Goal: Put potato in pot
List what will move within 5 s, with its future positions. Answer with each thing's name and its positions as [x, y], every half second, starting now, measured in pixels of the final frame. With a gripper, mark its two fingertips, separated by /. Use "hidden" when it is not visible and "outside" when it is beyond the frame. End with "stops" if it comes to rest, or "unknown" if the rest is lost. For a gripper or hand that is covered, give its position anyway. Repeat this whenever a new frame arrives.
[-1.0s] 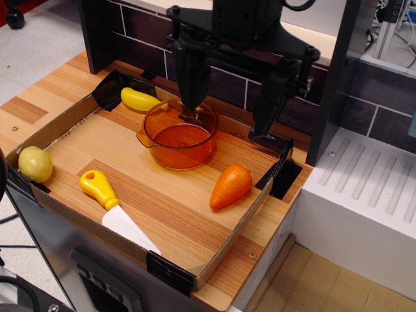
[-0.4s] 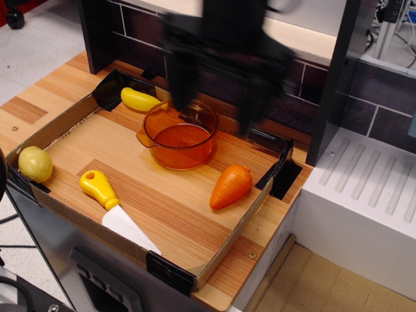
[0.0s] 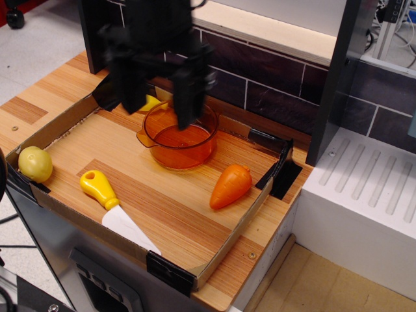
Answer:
yellow potato: [36, 164] [36, 164] [36, 164] [36, 164] [39, 168] [53, 167] [54, 159] [84, 132] [131, 103] [160, 99] [180, 132]
black robot gripper: [132, 112]/[185, 128] [87, 125]/[129, 144] [53, 131]/[88, 151] [37, 142]/[68, 160] [33, 154]/[62, 173] [33, 161]/[59, 179] [34, 166]/[57, 181] [63, 143]/[92, 155] [109, 119]/[148, 128] [138, 115]/[177, 123] [150, 117]/[196, 127]

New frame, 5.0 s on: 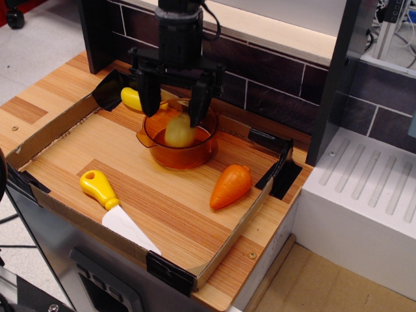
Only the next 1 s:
yellow potato: [180, 132] [191, 140] [192, 139]
black robot gripper: [150, 117]/[196, 127] [148, 121]/[195, 134] [151, 100]/[201, 111]

